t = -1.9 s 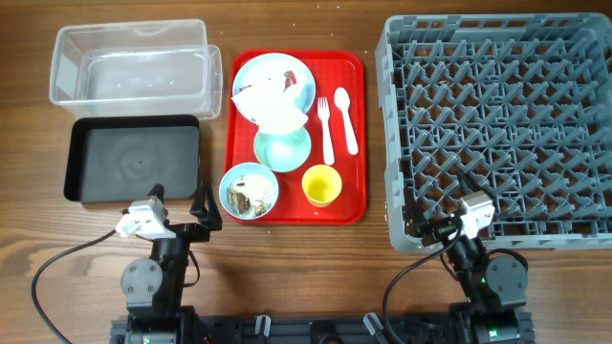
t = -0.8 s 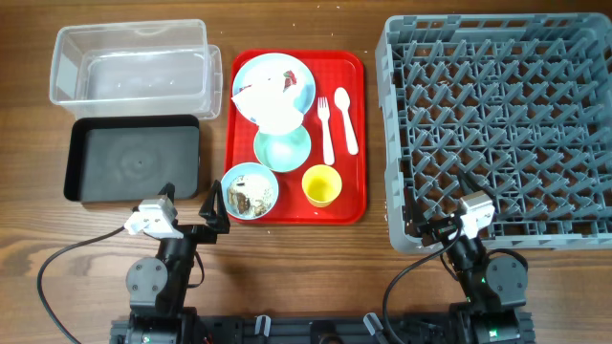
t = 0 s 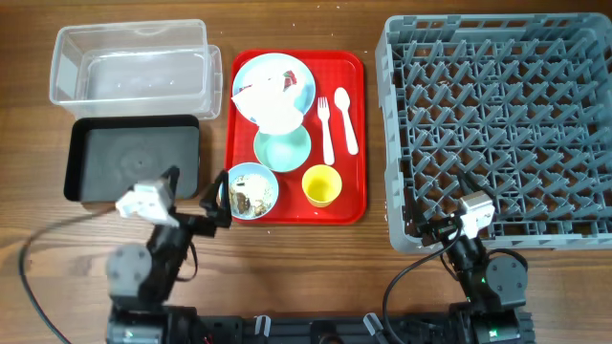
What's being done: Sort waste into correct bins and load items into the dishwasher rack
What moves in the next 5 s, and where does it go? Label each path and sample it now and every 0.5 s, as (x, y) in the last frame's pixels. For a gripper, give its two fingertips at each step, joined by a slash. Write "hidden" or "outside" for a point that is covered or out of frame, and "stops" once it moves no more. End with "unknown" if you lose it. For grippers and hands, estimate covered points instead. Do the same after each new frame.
crumpled white napkin: (271, 106) (271, 106) (273, 108) (256, 103) (211, 89) (166, 75) hidden (166, 75) stops
red wrapper: (276, 82) (276, 82) hidden hidden hidden (117, 79) hidden (117, 79) stops
robot's left gripper: (177, 168)/(223, 173) (218, 73)/(267, 74) (252, 90)/(295, 91) (278, 98)/(278, 98) (205, 16)/(205, 16) (139, 56)/(176, 37) (188, 87)/(238, 77) (295, 126)/(331, 126) (312, 144)/(317, 144) (297, 147)/(322, 147) (254, 174)/(281, 170)

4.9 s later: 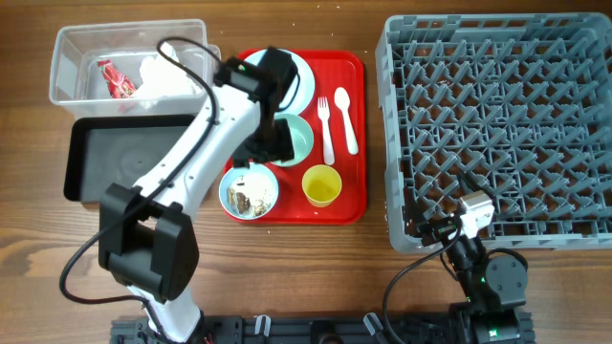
light blue bowl: (249, 191) (218, 171) (186, 151) (190, 154) (194, 157) (198, 160) (239, 187) (248, 191) stops
rice and food scraps: (249, 196) (218, 175) (188, 155) (176, 157) (163, 159) (150, 161) stops
yellow cup: (321, 185) (321, 186) (320, 187) (320, 187) (320, 187) (320, 187) (320, 187) (322, 187) (323, 187) (328, 184) (309, 140)
robot's left gripper: (251, 164)/(281, 160) (280, 193)/(280, 193) (212, 136)/(212, 136) (152, 109)/(152, 109) (136, 112)/(136, 112) (204, 143)/(205, 143) (276, 185)/(279, 185) (262, 187)/(297, 184) (286, 166)/(320, 168) (313, 189)/(314, 189) (294, 128)/(294, 128)
robot's right gripper: (407, 188)/(456, 171) (407, 188)/(455, 171) (407, 188)/(456, 171) (407, 188)/(456, 171) (407, 188)/(456, 171) (407, 188)/(456, 171) (407, 188)/(456, 171) (407, 188)/(456, 171) (407, 188)/(456, 171) (407, 188)/(456, 171) (385, 148)/(424, 119)

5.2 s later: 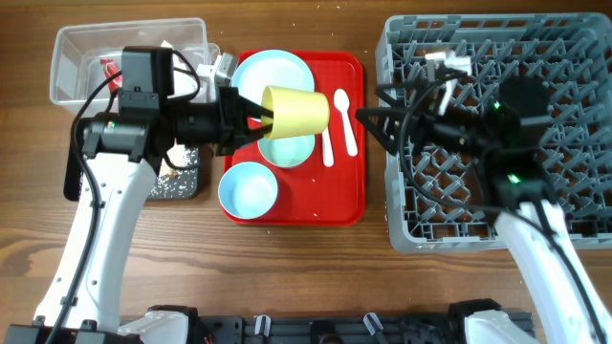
yellow cup: (295, 112) (292, 116) (290, 120) (334, 109) (423, 134) (442, 200) (430, 213) (425, 219) stops
robot's left gripper: (284, 121)/(284, 121) (286, 127)/(286, 127) (285, 133)/(287, 121) (276, 129)/(285, 112) (201, 130)/(232, 103) (199, 131)/(233, 102) (198, 132)/(232, 104) (197, 133)/(232, 103) (197, 136)/(232, 107) (186, 129)/(231, 109) (136, 131)/(185, 109)
robot's right gripper: (356, 113)/(373, 89) (303, 130)/(302, 105) (293, 138)/(291, 115) (347, 100)/(350, 91) (432, 143)/(465, 152) (432, 194)/(465, 201) (438, 198)/(445, 200) (375, 133)/(397, 126) (280, 165)/(289, 135) (290, 108)/(331, 93) (304, 138)/(320, 138)

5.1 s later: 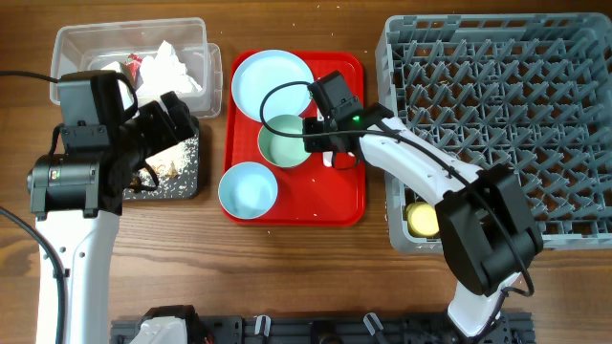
light blue bowl: (248, 190) (248, 190) (248, 190) (248, 190) (248, 190) (248, 190) (248, 190) (249, 190) (250, 189) (427, 66) (448, 91)
mint green bowl: (286, 140) (289, 140) (351, 59) (395, 31) (430, 23) (421, 31) (412, 47) stops
robot's right gripper: (307, 137)/(322, 135) (310, 139)/(324, 137) (341, 107)/(341, 107) (477, 1)/(477, 1) (463, 12)/(464, 12) (421, 33)/(444, 11) (408, 26)/(443, 2) (257, 151)/(292, 144) (275, 188)/(287, 189) (451, 68)/(451, 68) (466, 85)/(466, 84)

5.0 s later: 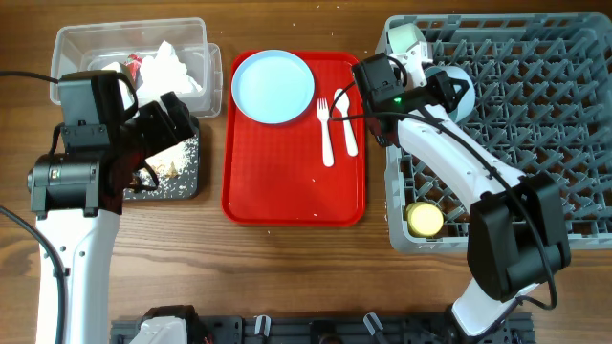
light blue bowl: (448, 94) (429, 107) (419, 114) (418, 114) (418, 114) hidden (418, 114) stops
light blue plate: (273, 86) (273, 86) (273, 86) (272, 91) (271, 102) (333, 69) (454, 62) (474, 87) stops
white plastic fork: (325, 131) (325, 131) (325, 131) (325, 131) (325, 131) (325, 131) (325, 131) (325, 131) (325, 131) (342, 134) (429, 148)
robot's right gripper: (465, 84)/(465, 84) (420, 103)/(434, 88) (274, 125)/(310, 95) (287, 91)/(315, 98) (309, 115)/(310, 116) (353, 73)/(354, 72) (533, 32)/(533, 31) (478, 71)/(530, 55) (319, 76)/(353, 70) (321, 138)/(329, 136) (404, 82)/(407, 82)

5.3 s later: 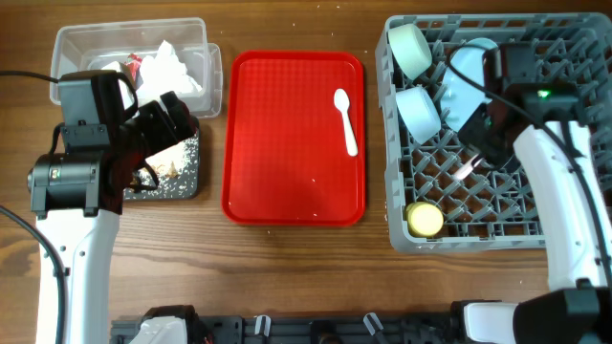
white plastic fork: (481, 157) (477, 172) (477, 172) (477, 172) (477, 172) (477, 172) hidden hidden hidden hidden (477, 172)
white plastic spoon: (345, 121) (345, 121) (345, 121) (370, 141) (484, 170) (483, 209) stops
robot's left gripper: (135, 131)/(185, 109) (135, 131)/(185, 109) (135, 132)/(185, 109) (135, 132)/(185, 109) (135, 131)/(185, 109) (135, 131)/(185, 109) (135, 131)/(185, 109) (135, 131)/(184, 108) (135, 131)/(184, 108) (135, 131)/(184, 108) (141, 147)/(189, 134)
robot's right gripper: (481, 147)/(489, 153) (320, 90)/(349, 83) (333, 120)/(353, 114) (343, 126)/(345, 125) (488, 167)/(492, 174) (429, 99)/(480, 115) (376, 148)/(427, 147) (426, 121)/(485, 123) (413, 181)/(459, 171) stops

